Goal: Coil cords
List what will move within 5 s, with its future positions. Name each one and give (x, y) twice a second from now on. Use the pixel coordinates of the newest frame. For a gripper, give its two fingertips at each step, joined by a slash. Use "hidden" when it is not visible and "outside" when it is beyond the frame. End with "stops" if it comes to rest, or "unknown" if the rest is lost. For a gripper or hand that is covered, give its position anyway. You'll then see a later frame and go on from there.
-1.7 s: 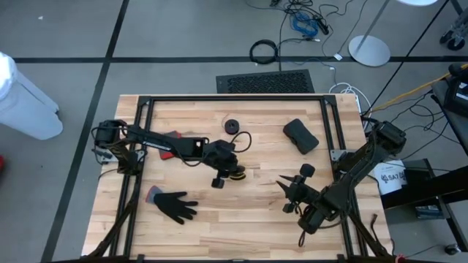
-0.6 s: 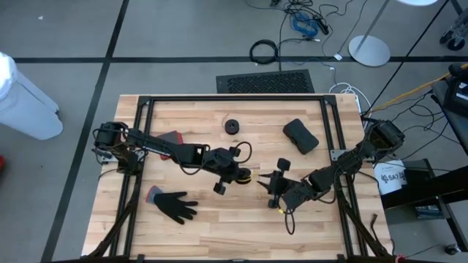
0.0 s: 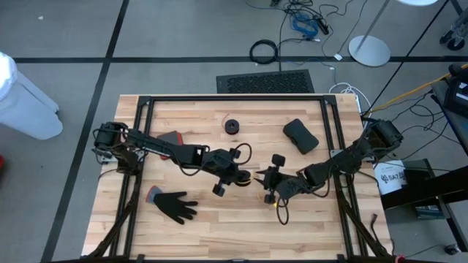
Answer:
black spool of yellow wire: (242, 178) (241, 178) (238, 178) (233, 176) (236, 175) (244, 169) (246, 151) (241, 149) (242, 155) (247, 157) (248, 156)
robot's left gripper: (244, 177)/(242, 181) (244, 177)/(242, 181) (240, 178)/(238, 182) (236, 174)/(234, 178) (236, 173)/(235, 177) (251, 170)/(249, 175) (245, 144)/(245, 148) (241, 146)/(241, 150) (242, 154)/(241, 161) stops
robot's right gripper: (255, 177)/(256, 173) (255, 174)/(255, 174) (264, 170)/(264, 170) (284, 162)/(284, 162) (299, 162)/(299, 162) (301, 161)/(301, 161) (292, 163)/(292, 163) (286, 167)/(286, 167) (286, 167)/(286, 167) (287, 167)/(287, 167) (285, 177)/(285, 177)

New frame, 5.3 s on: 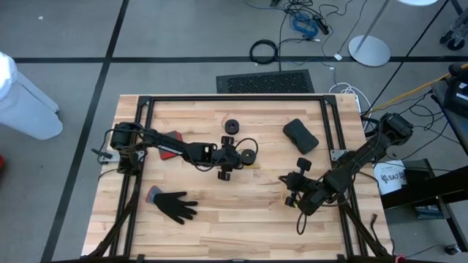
black spool of yellow wire: (248, 156) (249, 155) (255, 150) (255, 150) (255, 150) (256, 150) (255, 147) (257, 151) (260, 159) (264, 163) (263, 175)
robot's left gripper: (237, 152)/(236, 161) (235, 144)/(235, 153) (239, 152)/(238, 162) (243, 150)/(242, 160) (249, 153)/(247, 162) (249, 150)/(248, 159) (249, 150)/(248, 159) (248, 144)/(248, 153) (250, 149)/(249, 158) (254, 159)/(250, 168) (258, 165)/(254, 175)
robot's right gripper: (279, 177)/(279, 177) (280, 147)/(280, 147) (282, 141)/(283, 141) (286, 164)/(289, 160) (276, 165)/(278, 161) (263, 159)/(265, 155) (260, 155)/(262, 151) (260, 150)/(260, 150) (266, 164)/(266, 163) (270, 167)/(270, 167) (271, 177)/(271, 177)

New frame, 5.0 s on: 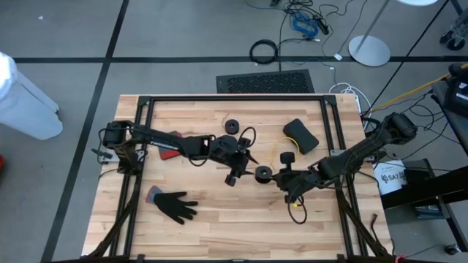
black spool of yellow wire: (263, 175) (263, 176) (263, 178) (263, 179) (263, 180) (263, 181) (263, 182) (264, 179) (267, 167) (268, 156) (266, 144)
robot's left gripper: (258, 165)/(254, 175) (263, 170)/(260, 180) (264, 171)/(262, 177) (263, 177)/(261, 181) (263, 176)/(263, 177) (262, 178)/(262, 180) (263, 178)/(263, 179) (264, 174)/(264, 174) (267, 162)/(267, 162) (264, 151)/(264, 151) (261, 136)/(261, 136)
robot's right gripper: (271, 177)/(271, 177) (271, 179)/(271, 179) (270, 180)/(270, 180) (270, 181)/(270, 181) (271, 182)/(271, 182) (271, 183)/(271, 182) (270, 184)/(270, 183) (270, 179)/(270, 178) (276, 165)/(278, 160) (284, 154)/(287, 149) (284, 155)/(287, 151)

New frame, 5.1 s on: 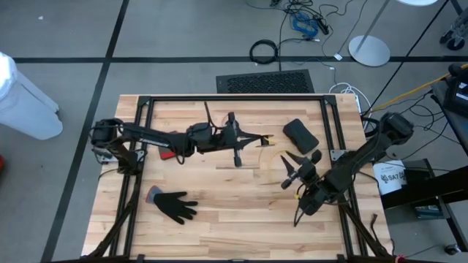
black spool of yellow wire: (265, 141) (267, 143) (266, 140) (254, 133) (240, 125) (222, 136) (218, 145) (218, 153) (218, 154) (221, 153) (226, 149)
robot's left gripper: (261, 136)/(261, 136) (262, 138)/(262, 138) (262, 136)/(262, 136) (260, 131)/(260, 131) (236, 122)/(236, 122) (216, 132)/(216, 132) (213, 144)/(213, 144) (213, 150)/(213, 150) (213, 151)/(213, 151) (218, 150)/(218, 150) (227, 146)/(227, 146)
robot's right gripper: (282, 155)/(286, 152) (266, 156)/(270, 153) (270, 155)/(274, 151) (265, 170)/(268, 166) (246, 166)/(249, 162) (228, 168)/(232, 162) (228, 163)/(231, 159) (233, 156)/(235, 152) (231, 155)/(233, 152) (231, 152)/(231, 152) (229, 153)/(229, 153)

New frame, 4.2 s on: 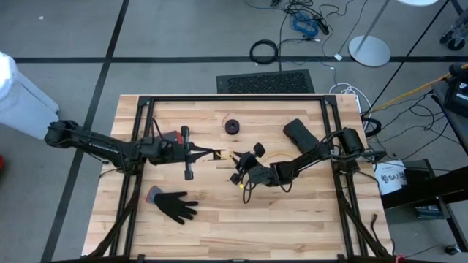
black spool of yellow wire: (218, 155) (223, 151) (229, 148) (234, 144) (231, 150) (230, 156) (231, 153) (230, 144) (230, 142) (230, 146) (230, 149)
robot's left gripper: (213, 151)/(213, 151) (223, 146)/(223, 146) (231, 146)/(231, 146) (230, 143)/(230, 143) (227, 147)/(227, 147) (225, 155)/(225, 155) (225, 149)/(225, 149) (225, 138)/(225, 138) (227, 139)/(227, 139) (229, 145)/(229, 145) (228, 148)/(228, 148)
robot's right gripper: (231, 154)/(233, 152) (230, 152)/(231, 151) (227, 153)/(227, 153) (223, 161)/(223, 161) (229, 164)/(229, 164) (245, 155)/(245, 155) (231, 152)/(231, 152) (224, 155)/(224, 154) stops

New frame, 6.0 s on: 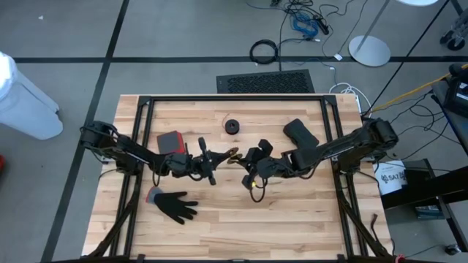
robot's right gripper: (240, 160)/(240, 159) (247, 167)/(248, 166) (241, 182)/(242, 177) (225, 179)/(227, 174) (223, 178)/(224, 175) (218, 181)/(218, 181) (219, 175)/(219, 175) (232, 170)/(232, 170) (254, 163)/(254, 163) (268, 156)/(268, 156) (259, 157)/(259, 157)

